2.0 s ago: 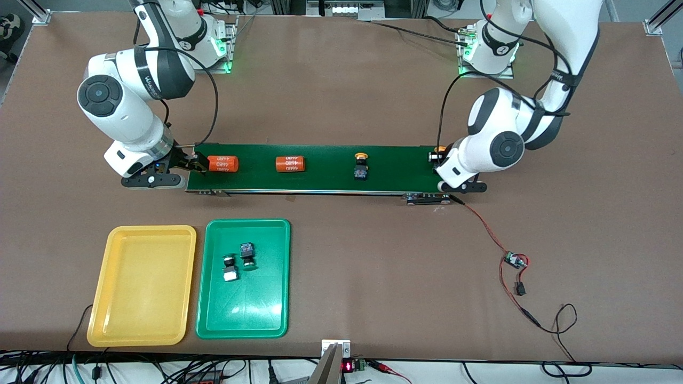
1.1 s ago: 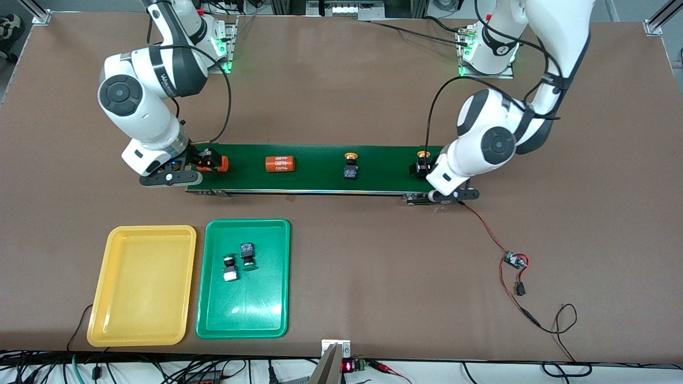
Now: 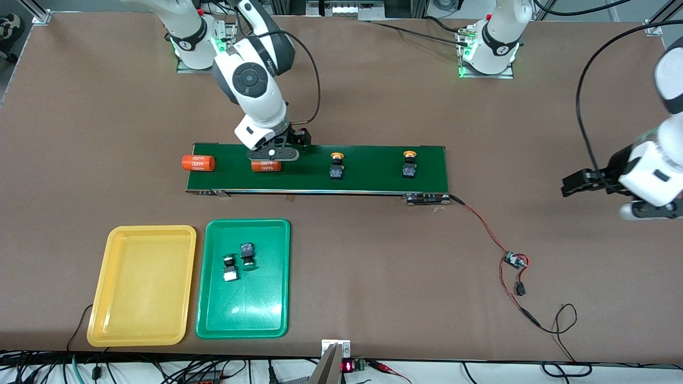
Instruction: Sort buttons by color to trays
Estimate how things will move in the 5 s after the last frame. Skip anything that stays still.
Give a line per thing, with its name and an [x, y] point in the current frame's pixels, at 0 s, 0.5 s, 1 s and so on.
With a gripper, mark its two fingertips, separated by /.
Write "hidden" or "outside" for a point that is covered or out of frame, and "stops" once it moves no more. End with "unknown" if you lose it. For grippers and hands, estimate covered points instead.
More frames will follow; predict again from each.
orange cylinder: [197, 162] [191, 162] [177, 164] [160, 168] [159, 169] [159, 170] [158, 171] [158, 172] hidden hidden hidden
orange cylinder: [266, 163] [260, 163] [253, 163] [247, 163] [240, 163] hidden hidden hidden hidden [207, 162] [200, 162]
yellow-capped push button: [336, 165] [330, 165] [323, 166] [317, 166] [312, 165] hidden hidden hidden hidden [166, 253] [161, 254]
yellow-capped push button: [410, 164] [403, 164] [396, 164] [390, 164] [384, 163] [377, 163] [371, 163] [364, 163] [357, 163] [350, 163] [343, 163]
robot's left gripper: [564, 193]/[604, 190] [574, 186]/[615, 184] [577, 185]/[618, 182] [573, 185]/[614, 183] [571, 180]/[612, 178] stops
robot's right gripper: [272, 149]/[301, 149] [283, 146]/[312, 147] [289, 154]/[318, 156] [292, 157]/[320, 160] [294, 160]/[322, 163] [300, 169]/[317, 170] [295, 172]/[307, 173] [244, 204]/[258, 205] [175, 238]/[189, 236] [157, 253]/[171, 252] [142, 254]/[157, 253]

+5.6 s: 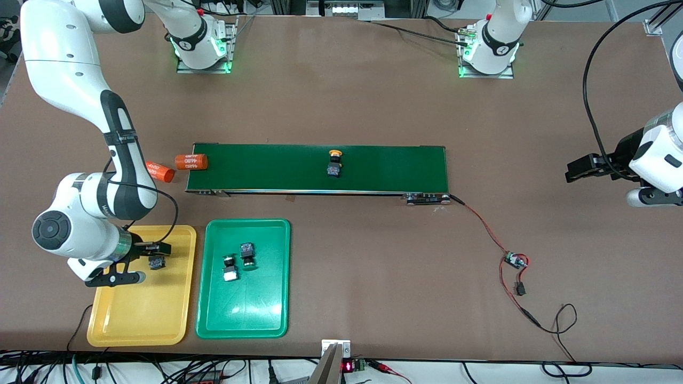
orange cylinder: [191, 161] [185, 176] [180, 191] [178, 198] [179, 200] [180, 200] [179, 199] [179, 199] [179, 199] hidden hidden
yellow-capped push button: [334, 163] [327, 163] [321, 163] [314, 163] [307, 162] [301, 162] [294, 163] [289, 163] hidden hidden hidden
robot's left gripper: [568, 178]/[609, 176] [568, 178]/[609, 176] [568, 178]/[609, 176] [568, 178]/[609, 176] [571, 179]/[611, 177] [571, 180]/[612, 178] [571, 180]/[612, 178] [572, 179]/[614, 177] [566, 175]/[607, 174] [560, 164]/[600, 163] [559, 163]/[600, 162]
robot's right gripper: [138, 255]/[166, 253] [132, 234]/[165, 231] [157, 200]/[189, 198] [200, 169]/[231, 170] [244, 145]/[274, 149] [257, 149]/[287, 149] [265, 155]/[294, 154] [269, 164]/[297, 163] [270, 173]/[283, 172] [245, 193]/[260, 193] [191, 216]/[206, 215]

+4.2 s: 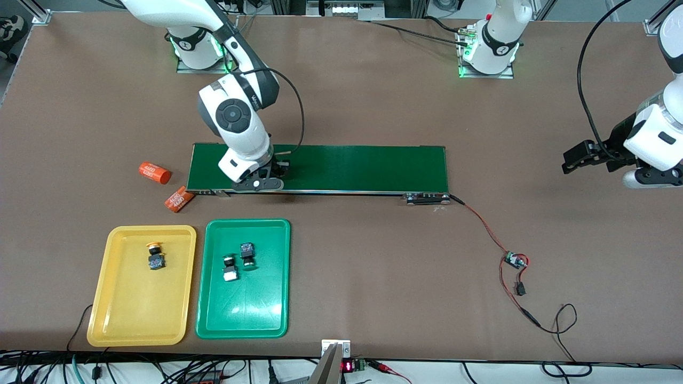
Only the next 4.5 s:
yellow-capped push button: hidden hidden [174, 229] [167, 239] [172, 250] [176, 257] stops
robot's right gripper: [264, 179]/[277, 179] [219, 203]/[235, 202] [175, 228]/[190, 227] [153, 249]/[168, 248] [157, 257]/[174, 256] [151, 258]/[182, 256] [123, 247]/[159, 246] [59, 194]/[101, 196] [28, 152]/[72, 156] [36, 144]/[79, 148]

